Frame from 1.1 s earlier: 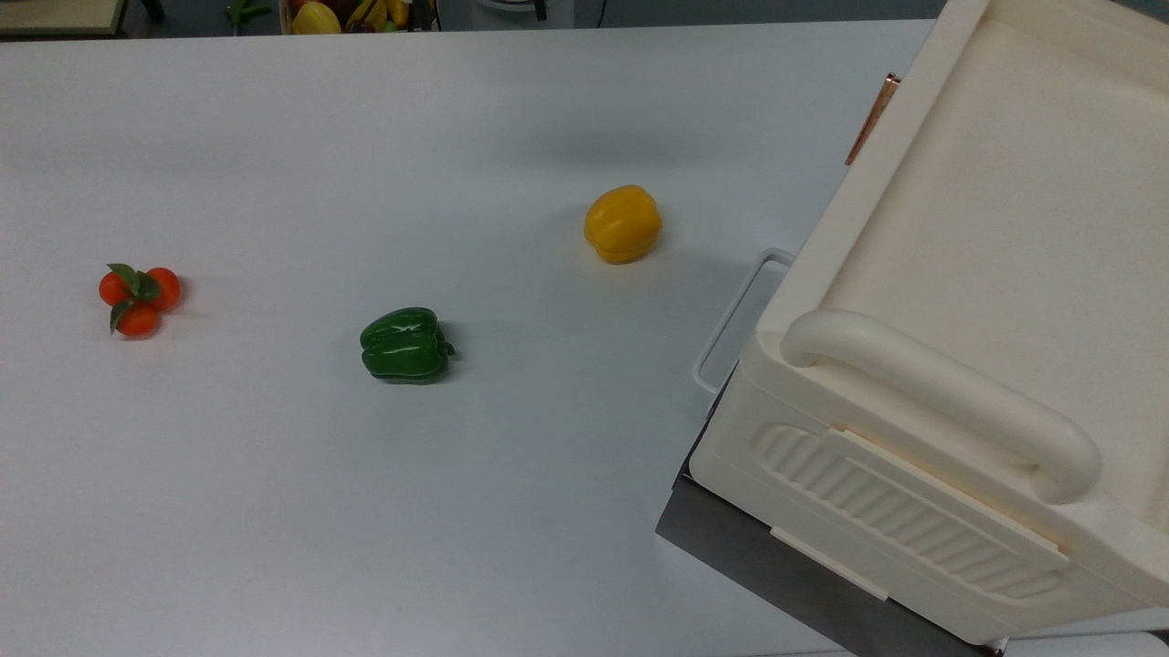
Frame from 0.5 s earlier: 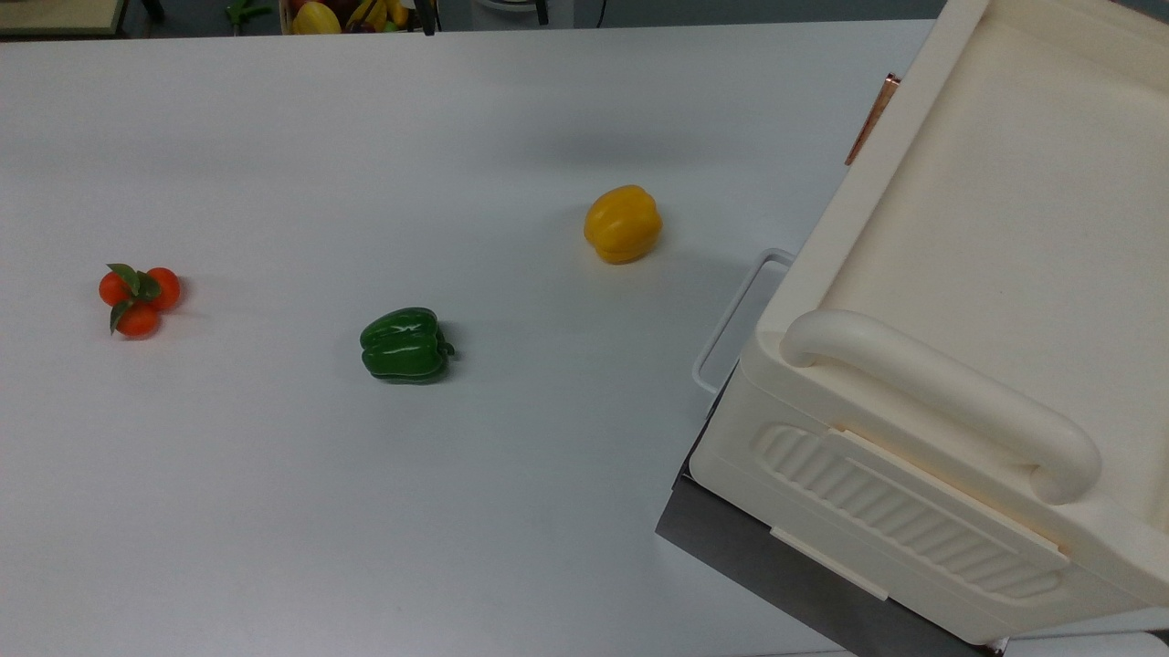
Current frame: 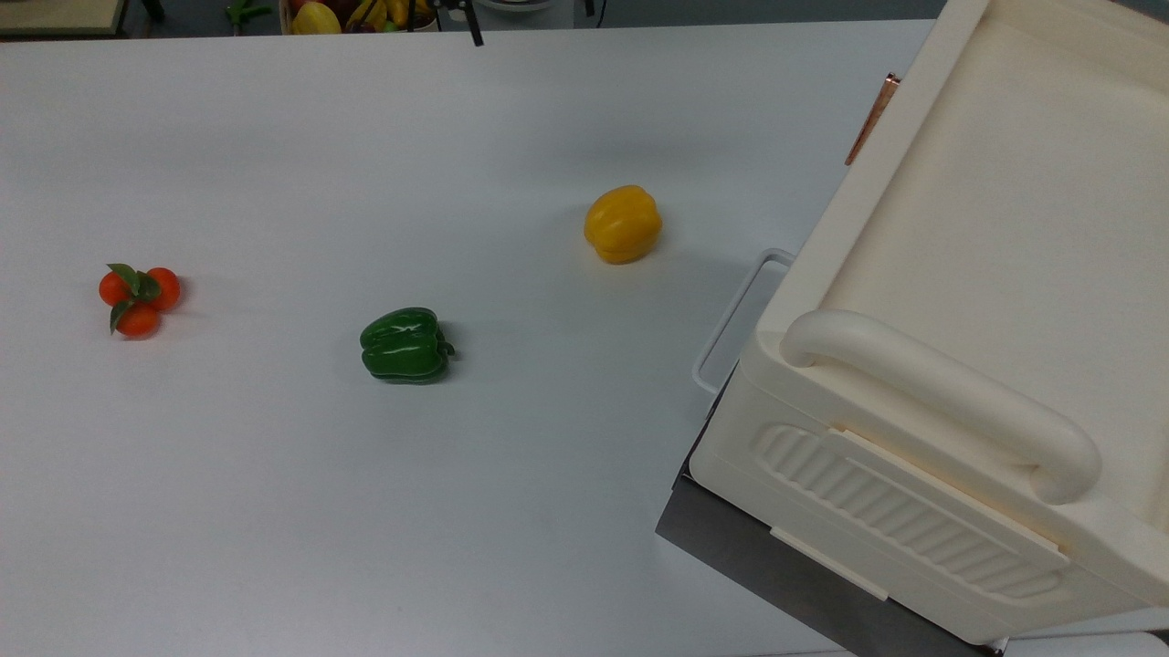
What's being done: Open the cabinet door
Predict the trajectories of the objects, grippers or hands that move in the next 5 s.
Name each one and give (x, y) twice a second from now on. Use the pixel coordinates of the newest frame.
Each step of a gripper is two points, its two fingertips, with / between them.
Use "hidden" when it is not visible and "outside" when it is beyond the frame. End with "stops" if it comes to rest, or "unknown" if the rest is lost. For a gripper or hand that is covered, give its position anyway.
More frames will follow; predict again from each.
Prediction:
cream cabinet door with copper handle: (820, 230) (820, 230) (820, 230) (820, 230) (820, 230) (821, 230) (821, 230) (809, 225) (779, 217) (749, 213) (729, 212)
gripper: (490, 43)/(591, 16) (602, 52)/(664, 17) (747, 52)/(776, 26) (804, 64)/(818, 45) (859, 91)/(873, 72) (882, 111)/(893, 94) (889, 105)/(896, 94) (867, 99)/(875, 88) (809, 86)/(817, 75) (711, 77)/(720, 66) (605, 111)/(617, 101)

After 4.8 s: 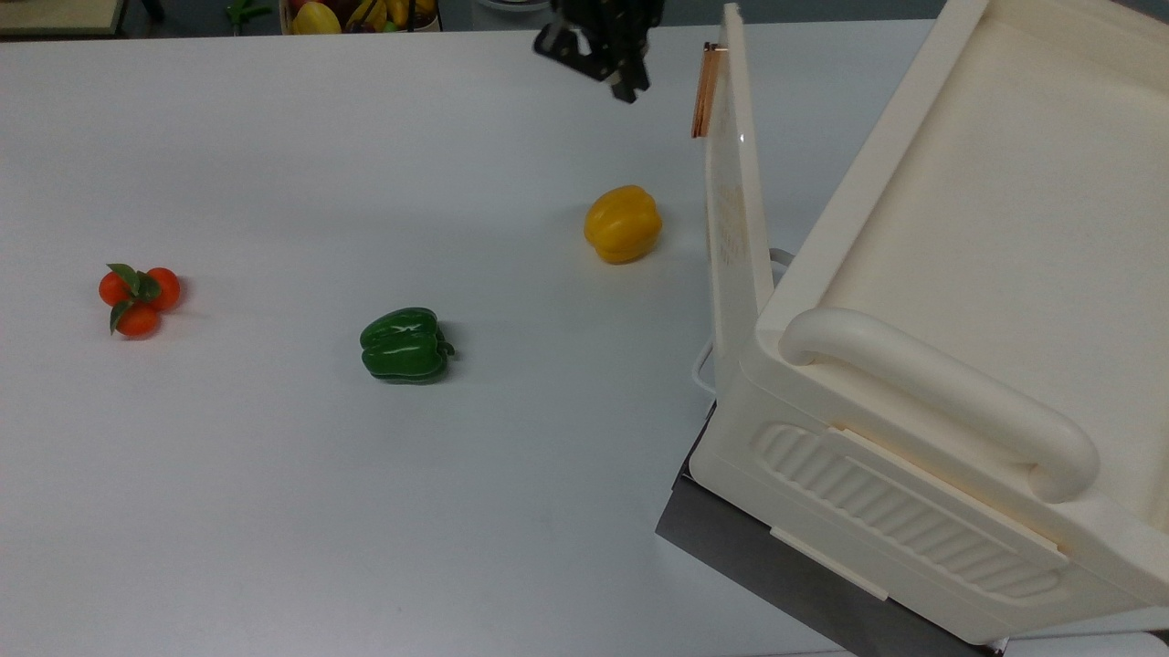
cream cabinet door with copper handle: (734, 212) (720, 213) (712, 214) (706, 215) (675, 224) (625, 247) (599, 265) (580, 280) (580, 280) (587, 274) (588, 273)
gripper: (638, 99)/(648, 88) (569, 112)/(605, 81) (602, 86)/(681, 23) (623, 104)/(715, 48) (563, 124)/(660, 73) (482, 166)/(589, 128) (415, 204)/(532, 177) (352, 202)/(476, 182) (330, 122)/(456, 100) outside outside

